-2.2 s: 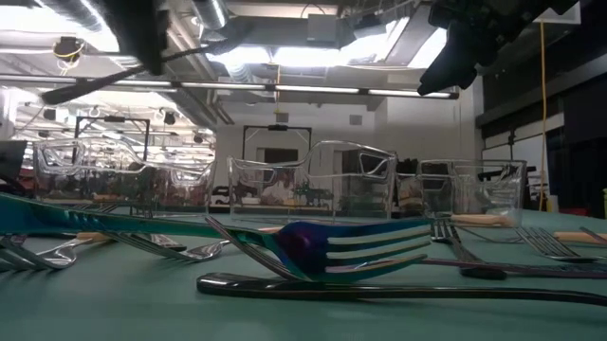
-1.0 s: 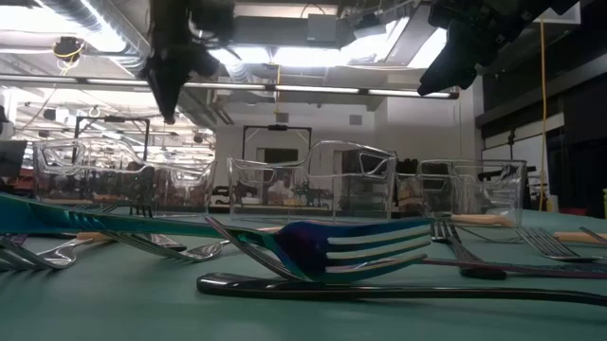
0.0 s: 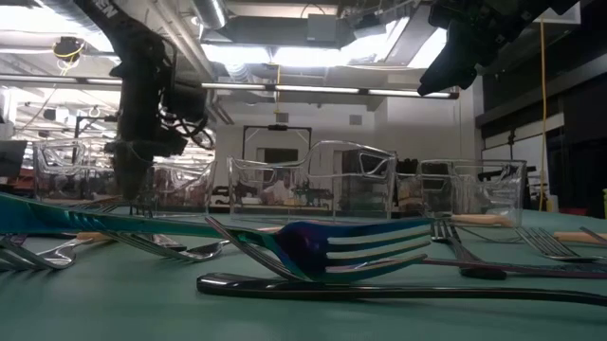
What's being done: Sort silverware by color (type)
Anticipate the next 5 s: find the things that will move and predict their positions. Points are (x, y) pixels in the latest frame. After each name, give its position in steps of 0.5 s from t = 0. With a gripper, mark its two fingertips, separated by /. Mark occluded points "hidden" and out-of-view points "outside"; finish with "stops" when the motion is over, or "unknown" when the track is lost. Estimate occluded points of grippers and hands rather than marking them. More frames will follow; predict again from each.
black fork: (133, 197) (136, 200) (138, 203) (141, 207) stops
robot's left gripper: (129, 198)/(129, 198) (131, 203)/(131, 203) (137, 203)/(137, 203) (141, 202)/(143, 203) (145, 202)/(147, 203) (142, 202)/(145, 203) (157, 172)/(159, 173) (193, 131)/(196, 130) (202, 101)/(204, 97) (201, 94)/(202, 90) (200, 93)/(202, 89)
robot's right gripper: (422, 84)/(420, 93) (422, 84)/(420, 93) (422, 84)/(420, 93) (422, 84)/(420, 93) (432, 69)/(428, 84) (490, 73)/(483, 90) (576, 81)/(559, 103) outside outside outside outside

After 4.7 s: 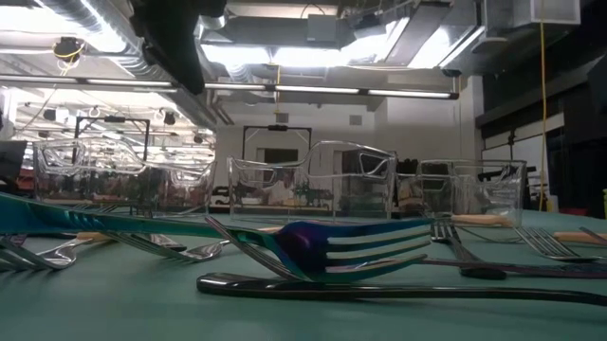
dark metal fork: (601, 238) (602, 238) (605, 237) hidden (500, 100) (387, 88) (317, 123) (303, 181) (301, 204) stops
clear plastic bin: (312, 186) (312, 186) (312, 186) (312, 186) (312, 186) (312, 186) (312, 186) (312, 185) (314, 182) (316, 177) (318, 174)
robot's left gripper: (200, 93)/(202, 89) (200, 93)/(202, 89) (200, 93)/(202, 89) (200, 94)/(202, 89) (200, 94)/(202, 90) (200, 94)/(202, 90) (200, 94)/(202, 90) (200, 94)/(202, 90) (200, 94)/(202, 90) (200, 94)/(202, 90) (181, 81)/(183, 74)
robot's right gripper: outside outside outside outside (499, 99)/(499, 99) (357, 85)/(357, 85) (302, 119)/(302, 119) (296, 191)/(296, 191) (298, 211)/(298, 211) stops

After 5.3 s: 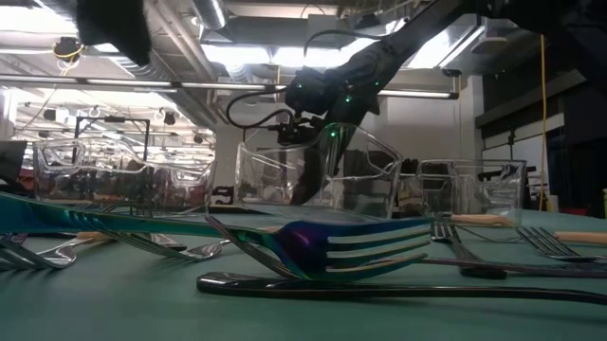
clear plastic bin: (318, 173) (315, 180) (312, 186) stops
robot's left gripper: (144, 62)/(145, 52) outside outside outside outside outside outside outside outside outside outside
robot's right gripper: (291, 209)/(293, 208) (291, 208)/(293, 207) (291, 190)/(293, 190) (289, 154)/(291, 155) (290, 134)/(291, 136) (347, 23)/(344, 28) (410, 5)/(406, 10) (447, 56)/(442, 60) (443, 80)/(439, 83) (443, 80)/(438, 83) (438, 77)/(435, 80)

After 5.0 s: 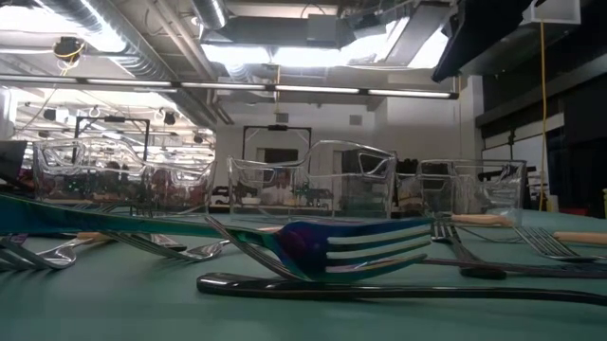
iridescent fork: hidden (11, 93) (138, 51) (218, 24) (288, 2) (310, 3) (315, 3) (322, 4) (321, 20) (317, 38) (323, 58)
robot's left gripper: outside outside (189, 10)/(189, 10) outside outside outside outside outside outside (317, 27)/(320, 22) (316, 29)/(325, 12)
robot's right gripper: (438, 77)/(435, 80) (424, 55)/(420, 62) outside outside outside outside outside outside outside outside (316, 37)/(316, 37)

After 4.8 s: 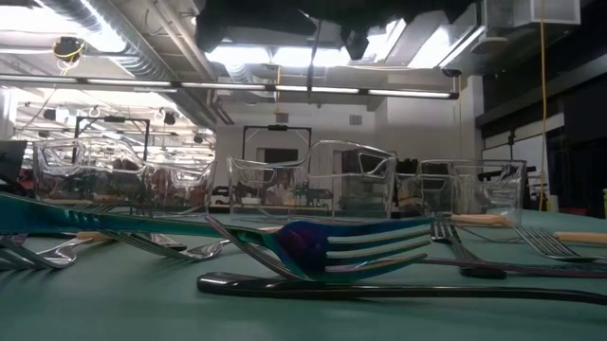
iridescent fork: (315, 49) (336, 72) (333, 125) (331, 179) (323, 199) (318, 201) (318, 206) (318, 214) stops
robot's left gripper: (316, 30)/(324, 16) (316, 30)/(325, 13) (315, 31)/(324, 15) (311, 37)/(320, 21) (311, 38)/(320, 22) (309, 41)/(317, 26) (309, 41)/(317, 26) (309, 41)/(317, 26) (309, 41)/(317, 26) (306, 24)/(314, 8) (275, 39)/(284, 22)
robot's right gripper: (312, 10)/(312, 10) (328, 59)/(328, 59) (315, 120)/(315, 121) (311, 181)/(311, 181) (302, 199)/(302, 199) (298, 200)/(298, 200) (297, 199)/(297, 200) (296, 198)/(298, 201) (296, 197)/(298, 199) (299, 141)/(301, 145) (339, 102)/(339, 108)

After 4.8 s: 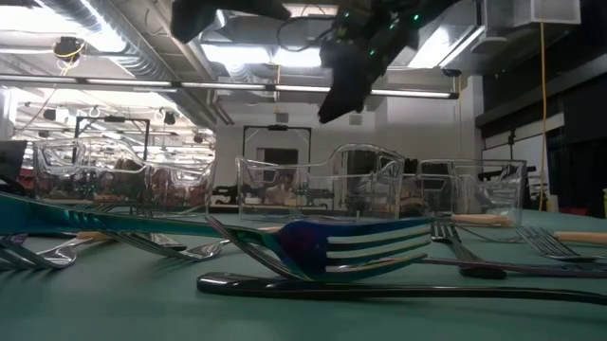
iridescent fork: (213, 234) (213, 234) (213, 234) (213, 234) (213, 234) (213, 234) (213, 234) (213, 234) (217, 234) (231, 235) (236, 235)
wooden-handled fork: (68, 247) (68, 247) (68, 247) (68, 247) (68, 247) (65, 247) (59, 247) (57, 247) (63, 241) (98, 228) (103, 227)
robot's left gripper: (290, 17)/outside (226, 83)/(238, 69) (175, 104)/(190, 90) (135, 119)/(154, 104) (77, 191)/(104, 182) (63, 225)/(92, 218) (57, 259)/(88, 253) (61, 259)/(74, 257) (63, 256)/(70, 255) (112, 222)/(113, 222) (116, 222)/(117, 222)
robot's right gripper: (321, 114)/(322, 120) (359, 89)/(359, 96) (387, 65)/(380, 75) (460, 101)/(443, 110) (471, 130)/(451, 136) (454, 123)/(435, 130) (454, 123)/(435, 130) (454, 123)/(435, 130) (454, 123)/(435, 130) (445, 119)/(426, 126) (442, 117)/(424, 125)

